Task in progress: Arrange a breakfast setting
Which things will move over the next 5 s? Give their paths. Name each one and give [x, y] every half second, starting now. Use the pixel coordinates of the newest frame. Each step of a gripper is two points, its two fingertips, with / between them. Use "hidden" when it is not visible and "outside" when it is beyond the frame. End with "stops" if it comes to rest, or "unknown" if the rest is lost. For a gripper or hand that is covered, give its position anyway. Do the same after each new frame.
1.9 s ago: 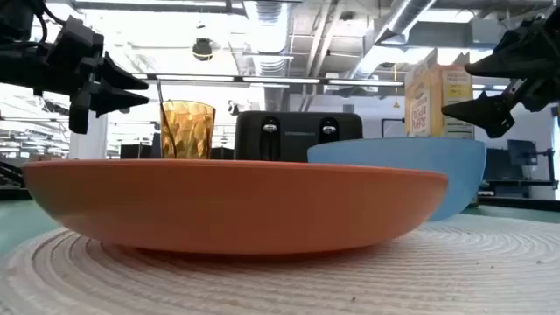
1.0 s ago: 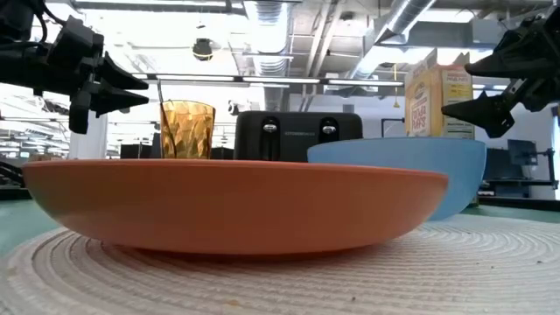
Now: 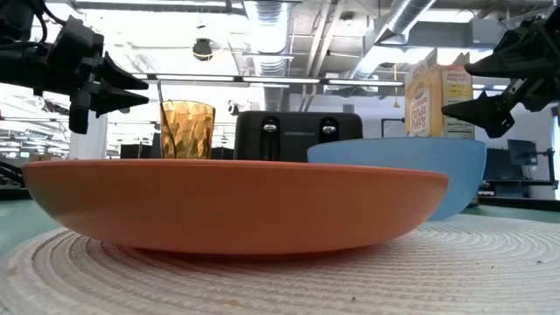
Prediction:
robot's left gripper: [148, 87]/[148, 100] [148, 87]/[148, 100] [148, 87]/[148, 100] [148, 88]/[148, 100] [145, 78]/[149, 85] [130, 37]/[136, 31] [133, 17]/[132, 0] outside [135, 12]/outside [135, 12]/outside [136, 5]/outside

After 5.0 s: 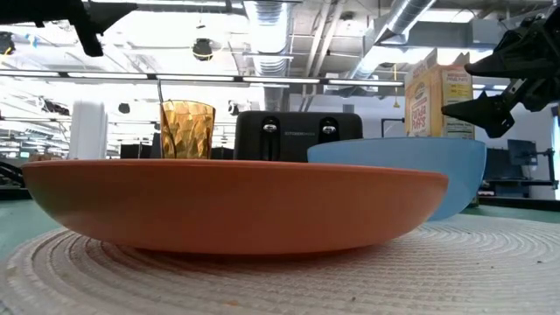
robot's left gripper: [136, 5]/outside outside outside [176, 0]/outside outside [161, 48]/[176, 38] [146, 60]/[163, 53] [150, 73]/[168, 69] [154, 89]/[173, 88] [159, 94]/[174, 94] [162, 95]/[170, 94]
robot's right gripper: [464, 84]/[441, 121] [464, 84]/[441, 121] [455, 67]/[437, 112] [444, 70]/[437, 124] [434, 76]/[435, 129] [430, 88]/[435, 138] stops

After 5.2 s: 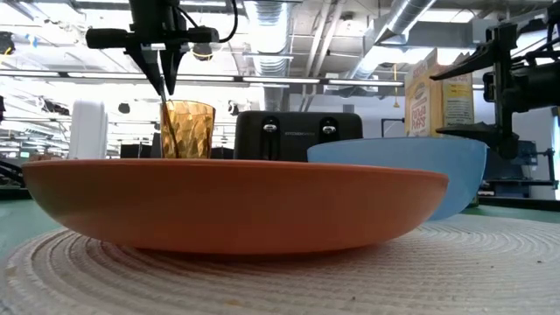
blue metal spoon: [175, 143] [178, 143] [178, 143] [180, 142] [183, 139] [185, 130] [189, 111] [193, 83] [197, 60] [224, 26] [288, 3]
robot's left gripper: [165, 94]/[172, 94] [168, 96]/[173, 96] [169, 97]/[174, 97] [173, 97]/[173, 97] [177, 97]/[178, 97] [186, 81]/[186, 81] [183, 67]/[183, 67] [184, 38]/[184, 38] [186, 20]/[186, 20] outside outside
robot's right gripper: [429, 90]/[434, 139] [429, 91]/[434, 140] [429, 91]/[434, 139] [429, 91]/[434, 140] [428, 92]/[434, 140] [428, 91]/[434, 140] [428, 92]/[434, 140] [428, 91]/[434, 140] [428, 91]/[434, 140] [438, 34]/[428, 85] outside/[436, 1]

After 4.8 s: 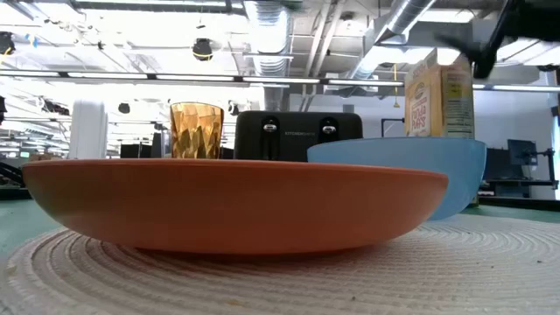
robot's right gripper: outside/[433, 34] outside outside outside outside outside outside outside outside outside outside

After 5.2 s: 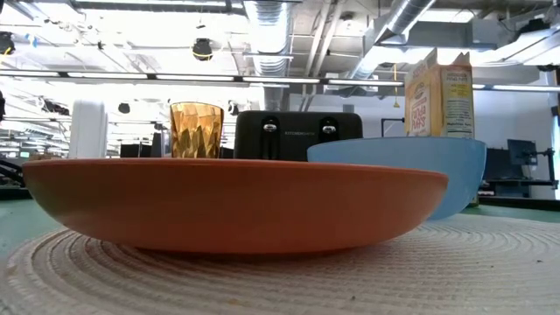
blue metal spoon: hidden hidden hidden [516, 37] [516, 83] [512, 129] [511, 169] [511, 186] [512, 192] [511, 196] [509, 198]
robot's right gripper: outside [450, 3]/[450, 4] [457, 3]/[458, 4] [466, 62]/[466, 63] [474, 107]/[474, 108] [481, 150]/[482, 151] [475, 192]/[476, 194] [471, 204]/[475, 209] [486, 219]/[491, 224] [481, 222]/[487, 227] [483, 226]/[489, 231]

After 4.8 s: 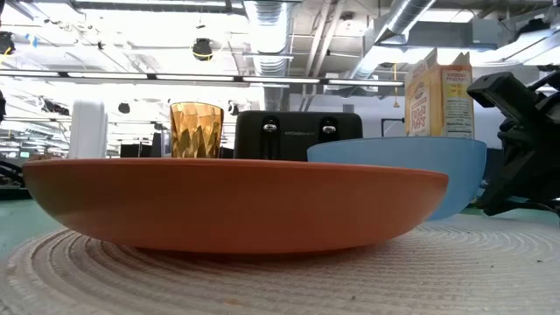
blue metal spoon: [508, 197] [509, 199] [507, 202] [509, 207] [510, 211] stops
orange plate: [235, 206] [235, 206] [237, 206] [255, 206] [273, 206] [288, 206] stops
blue bowl: [397, 179] [397, 179] [398, 179] [403, 179] [409, 179] stops
round woven placemat: [311, 261] [312, 261] [313, 261] [328, 260] [343, 259] [354, 258] stops
robot's right gripper: [482, 225]/[488, 230] [487, 225]/[493, 230] [497, 233]/[503, 238] [507, 230]/[514, 234] [507, 213]/[513, 218] [503, 210]/[509, 215] [506, 194]/[512, 199] [477, 83]/[480, 89] [452, 48]/[453, 54] [417, 13]/[417, 19] [392, 2]/[393, 21]

